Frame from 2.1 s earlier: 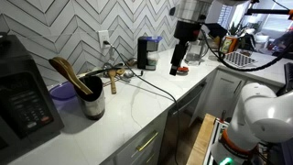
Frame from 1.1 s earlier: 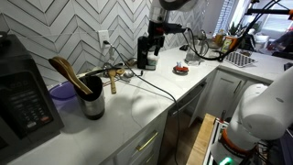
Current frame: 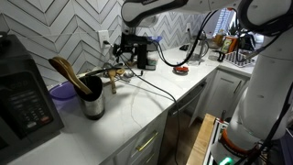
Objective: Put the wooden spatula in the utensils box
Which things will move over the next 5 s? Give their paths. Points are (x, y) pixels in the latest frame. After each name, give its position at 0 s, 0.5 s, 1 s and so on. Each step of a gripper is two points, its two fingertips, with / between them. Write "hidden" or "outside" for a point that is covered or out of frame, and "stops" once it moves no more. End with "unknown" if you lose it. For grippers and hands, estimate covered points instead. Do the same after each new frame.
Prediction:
wooden spatula: (113, 81) (113, 81) (113, 81) (113, 81) (112, 80) (113, 77) (114, 69) (115, 59) (113, 56) (112, 38) (105, 27)
gripper: (131, 62)/(118, 62) (121, 73)/(109, 75) (118, 75)/(107, 77) (115, 77)/(107, 78) (114, 79)/(108, 80) (112, 78)/(109, 79) (123, 69)/(120, 71) (115, 58)/(112, 59) (114, 57)/(111, 58) (110, 36)/(107, 36) (105, 32)/(102, 31)

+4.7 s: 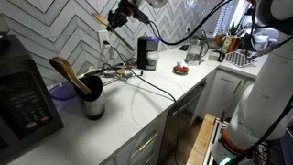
wooden spatula: (111, 30) (102, 26) (93, 22) (93, 22) (92, 22) (91, 29) (89, 40) (82, 53) (80, 59) (79, 61) (78, 70)
gripper: (111, 31)/(108, 30) (104, 32)/(102, 31) (90, 21)/(88, 20) (82, 12)/(81, 11) (89, 20)/(90, 20) (91, 24)/(94, 25) (82, 37)/(86, 36) (77, 55)/(78, 55) (74, 58)/(75, 58) (74, 59)/(75, 59) (74, 70)/(75, 70)

